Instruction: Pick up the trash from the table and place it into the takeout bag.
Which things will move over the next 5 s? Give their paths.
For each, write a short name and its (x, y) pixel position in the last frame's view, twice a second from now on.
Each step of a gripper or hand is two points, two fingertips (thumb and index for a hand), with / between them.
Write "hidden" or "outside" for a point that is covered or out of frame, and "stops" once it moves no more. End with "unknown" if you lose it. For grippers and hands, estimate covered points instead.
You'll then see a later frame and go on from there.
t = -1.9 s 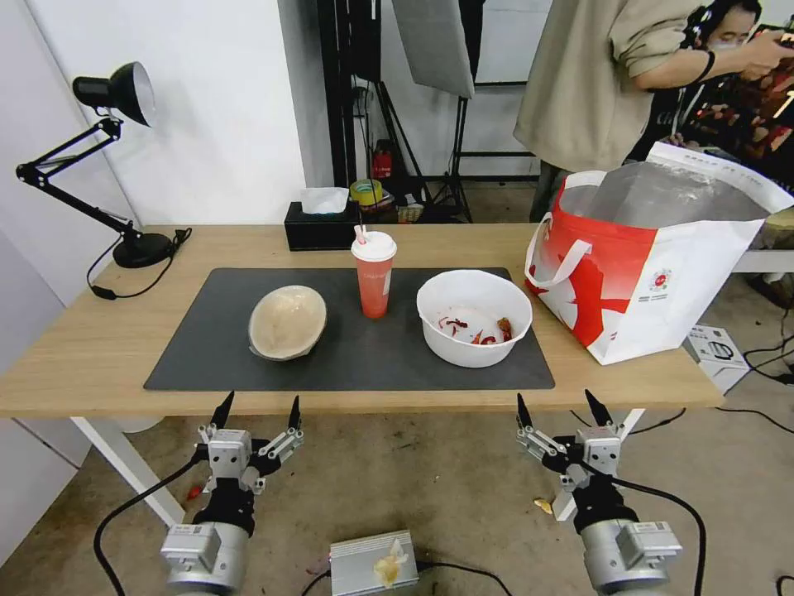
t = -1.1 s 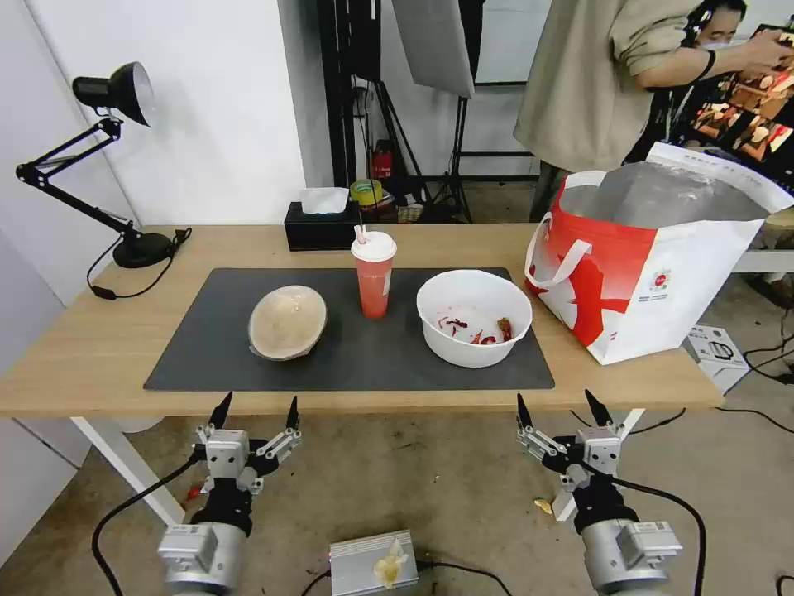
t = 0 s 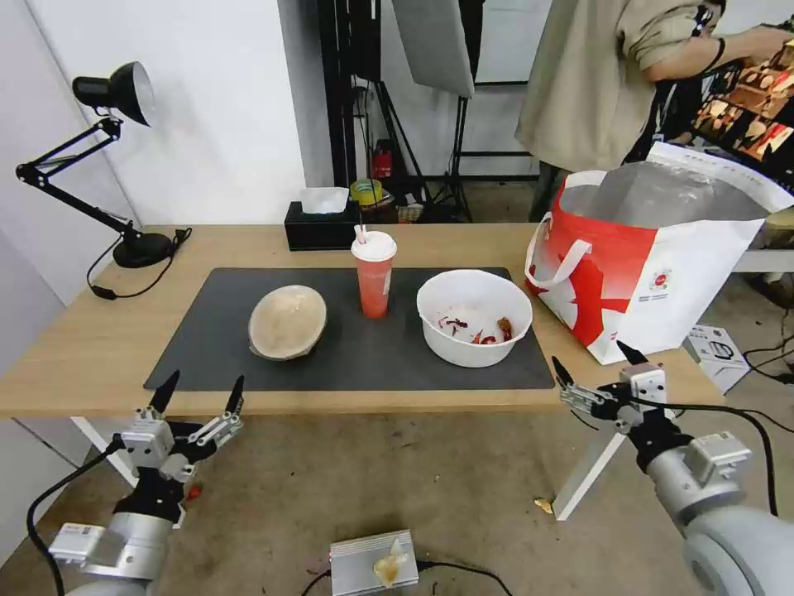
robot's left gripper: (178, 376)/(245, 381) (210, 386)/(275, 394) (217, 392)/(283, 399) (220, 395)/(286, 404) (220, 393)/(287, 403) (224, 392)/(289, 403) (225, 393)/(290, 404) (229, 395)/(292, 405) (231, 397)/(293, 407) stops
robot's right gripper: (616, 340)/(551, 356) (582, 302)/(522, 331) (542, 266)/(490, 303) (494, 256)/(451, 291) (479, 292)/(441, 320) (470, 311)/(435, 337) (471, 313)/(435, 338) (467, 312)/(431, 336) (466, 314)/(431, 339) (456, 324)/(435, 340) (447, 330)/(444, 333)

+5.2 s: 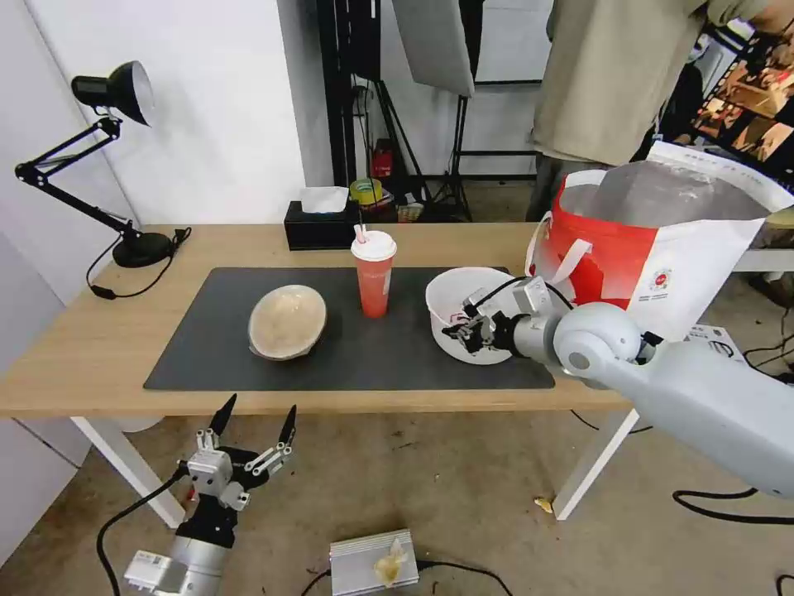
white plastic takeout bowl: (480, 315) (482, 317) (489, 321) (488, 319) (484, 312) (483, 293) (519, 240) (581, 169) (627, 136) (659, 131) (689, 131)
robot's left gripper: (233, 399)/(295, 410) (234, 402)/(295, 412) (232, 403)/(294, 413) (233, 406)/(295, 417) (232, 409)/(294, 419) (229, 408)/(292, 418) (236, 408)/(299, 420) (234, 400)/(298, 416) (238, 395)/(303, 413) (245, 396)/(308, 416) (248, 399)/(310, 420)
robot's right gripper: (445, 331)/(445, 332) (445, 331)/(445, 331) (451, 328)/(451, 328) (450, 327)/(450, 327) (441, 334)/(441, 334) (438, 319)/(438, 319) (471, 273)/(471, 273) (522, 206)/(522, 207) (562, 170)/(561, 170) (601, 153)/(601, 154) (627, 151)/(626, 152)

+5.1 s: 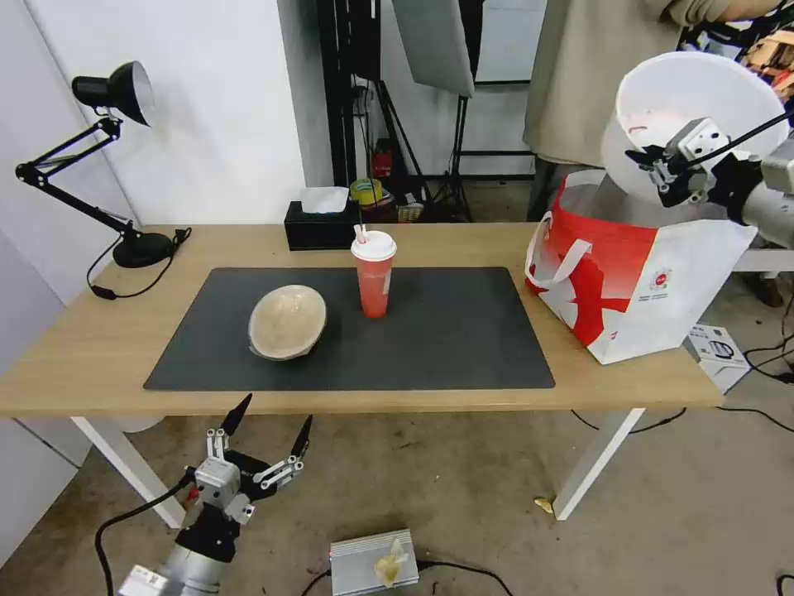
white plastic takeout bowl: (695, 130) (698, 139) (692, 155) (681, 169) (670, 182) (661, 192) hidden hidden hidden hidden hidden
robot's left gripper: (248, 399)/(311, 421) (251, 402)/(313, 423) (253, 405)/(314, 426) (254, 409)/(314, 428) (256, 411)/(316, 430) (260, 412)/(319, 432) (259, 413)/(318, 433) (246, 411)/(306, 427) (240, 397)/(303, 412) (242, 379)/(307, 399) (242, 371)/(307, 391)
robot's right gripper: (631, 152)/(631, 152) (635, 159)/(634, 159) (634, 169)/(634, 169) (624, 180)/(624, 180) (622, 185)/(622, 186) (629, 181)/(615, 192) (647, 168)/(603, 202) (666, 138)/(603, 178) (678, 136)/(605, 173) (670, 144)/(593, 180) (623, 243)/(554, 271)

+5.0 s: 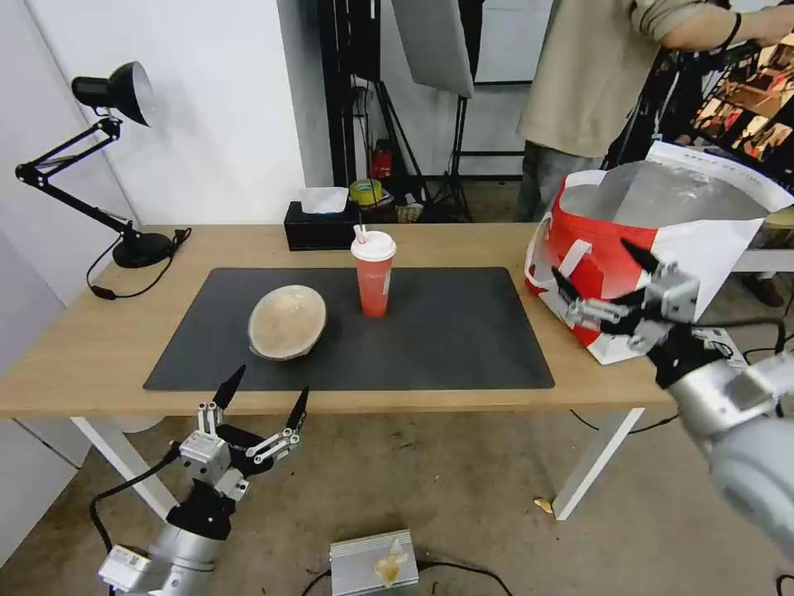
hand on the right: (787, 7)/(792, 16) (769, 21)/(788, 26) (763, 20)/(781, 30) (756, 19)/(774, 34) (751, 19)/(768, 38) (750, 22)/(768, 40) (748, 30)/(770, 39) (756, 32)/(776, 40) (766, 33)/(783, 42) (776, 38)/(789, 49) (780, 41)/(792, 54)
robot's left gripper: (242, 371)/(307, 391) (242, 371)/(308, 392) (245, 367)/(312, 389) (249, 369)/(316, 391) (249, 369)/(316, 391) (252, 372)/(318, 394) (251, 375)/(316, 397) (239, 384)/(306, 404) (235, 389)/(304, 409) (223, 392)/(293, 410) (218, 397)/(288, 412)
robot's right gripper: (623, 243)/(554, 271) (605, 311)/(539, 335) (597, 346)/(531, 369) (589, 359)/(523, 383) (586, 362)/(520, 388) (583, 363)/(520, 389) (569, 349)/(509, 379) (518, 324)/(468, 353) (476, 306)/(432, 331) (444, 306)/(403, 329) (425, 294)/(385, 315)

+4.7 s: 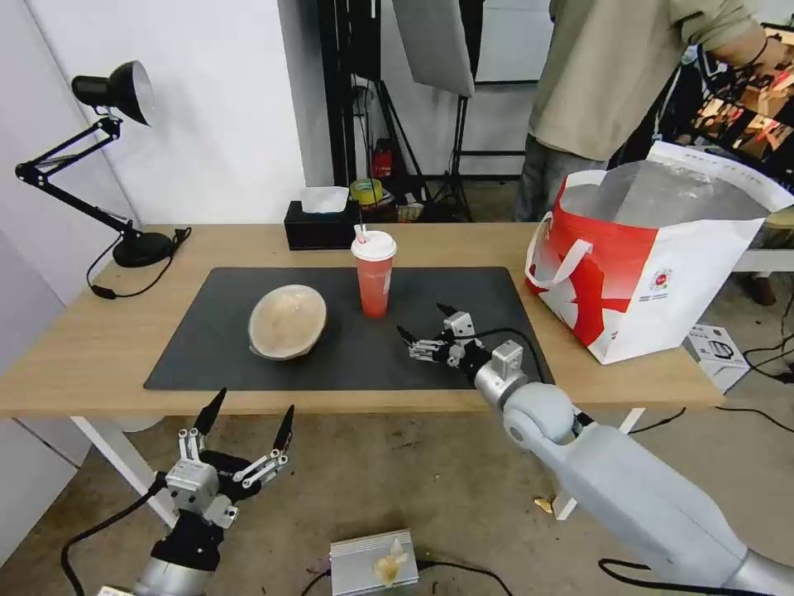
red paper cup with white lid: (373, 272) (373, 272) (373, 272) (373, 272) (373, 272) (374, 271) (375, 269) (378, 266) (387, 255) (399, 224) (440, 175)
robot's left gripper: (222, 394)/(292, 411) (215, 398)/(285, 413) (212, 401)/(280, 414) (211, 401)/(278, 413) (207, 402)/(274, 414) (208, 404)/(274, 415) (209, 406)/(274, 417) (208, 407)/(273, 418) (208, 405)/(273, 416) (201, 400)/(267, 413) (213, 398)/(278, 414)
robot's right gripper: (438, 305)/(398, 327) (417, 290)/(378, 310) (408, 283)/(368, 302) (404, 280)/(365, 298) (401, 278)/(362, 295) (400, 279)/(362, 295) (392, 282)/(363, 294) (381, 283)/(370, 287) (384, 277)/(382, 278) (391, 247)/(389, 248) (428, 211)/(426, 212)

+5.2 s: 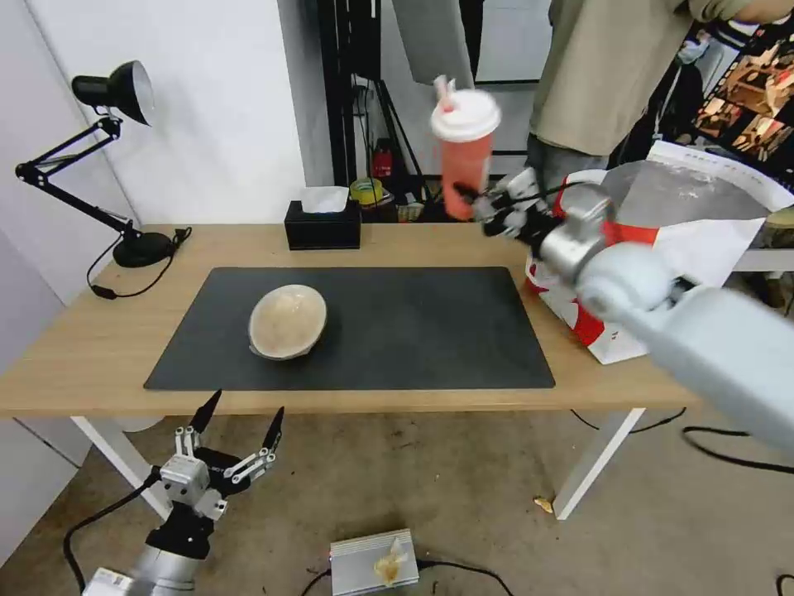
red paper cup with white lid: (465, 150) (568, 113) (606, 124) (644, 134) (669, 147) (653, 164) (653, 169) hidden hidden hidden hidden
robot's left gripper: (218, 395)/(282, 412) (241, 384)/(305, 407) (255, 383)/(318, 410) (262, 384)/(325, 412) (257, 388)/(320, 416) (257, 392)/(320, 419) (257, 395)/(319, 422) (258, 396)/(320, 423) (254, 391)/(318, 419) (251, 385)/(315, 414) (247, 382)/(312, 411)
robot's right gripper: (461, 182)/(458, 184) (571, 152)/(568, 155) (654, 160)/(652, 163) (714, 152)/(712, 156) (699, 153)/(698, 157) (687, 161)/(686, 165) (687, 163)/(686, 166) (688, 155)/(682, 177) (705, 137)/(689, 192) (727, 120)/(701, 188) (756, 69)/(686, 141)

